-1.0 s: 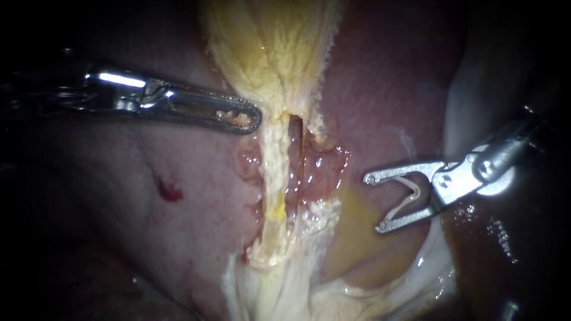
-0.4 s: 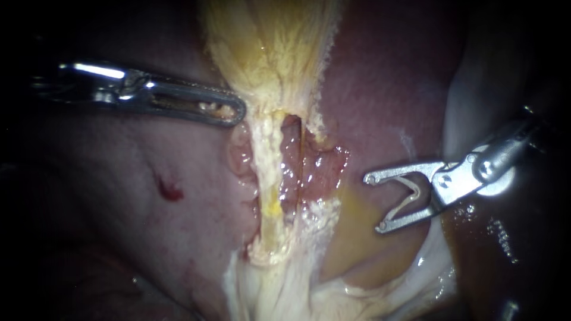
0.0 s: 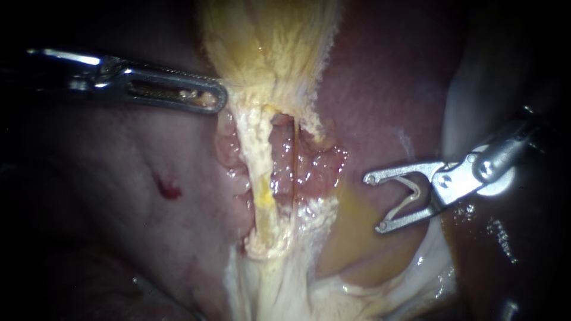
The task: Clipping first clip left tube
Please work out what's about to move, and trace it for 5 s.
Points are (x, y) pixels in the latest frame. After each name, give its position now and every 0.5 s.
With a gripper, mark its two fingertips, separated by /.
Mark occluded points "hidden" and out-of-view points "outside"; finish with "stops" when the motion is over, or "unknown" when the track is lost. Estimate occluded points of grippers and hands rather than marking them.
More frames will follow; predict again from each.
white surgical clip: (401, 198) (385, 200) (351, 198) (332, 199) (317, 195) (309, 192) (298, 198) (283, 211) (266, 223) (253, 228) (254, 229)
right gripper: (366, 179)/(377, 229) (349, 179)/(358, 233) (319, 176)/(320, 227) (302, 178)/(300, 230) (288, 175)/(285, 225) (281, 173)/(279, 221) (270, 180)/(269, 229) (255, 193)/(251, 243) (233, 204)/(234, 253) (217, 208)/(223, 255) (218, 210)/(224, 258)

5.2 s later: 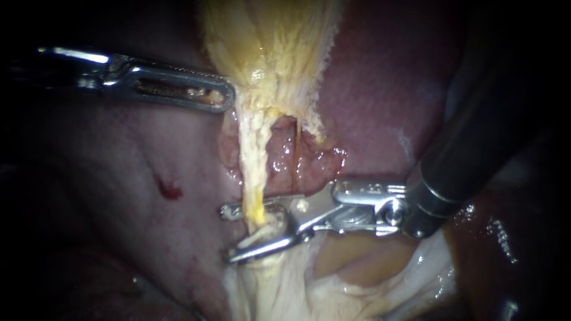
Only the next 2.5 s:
white surgical clip: (256, 230) (264, 237) (267, 240) (265, 238) stops
right gripper: (220, 211)/(227, 260) (228, 217)/(234, 267) (231, 221)/(238, 268) (227, 223)/(234, 261) (226, 229)/(231, 253) (226, 235)/(228, 245)

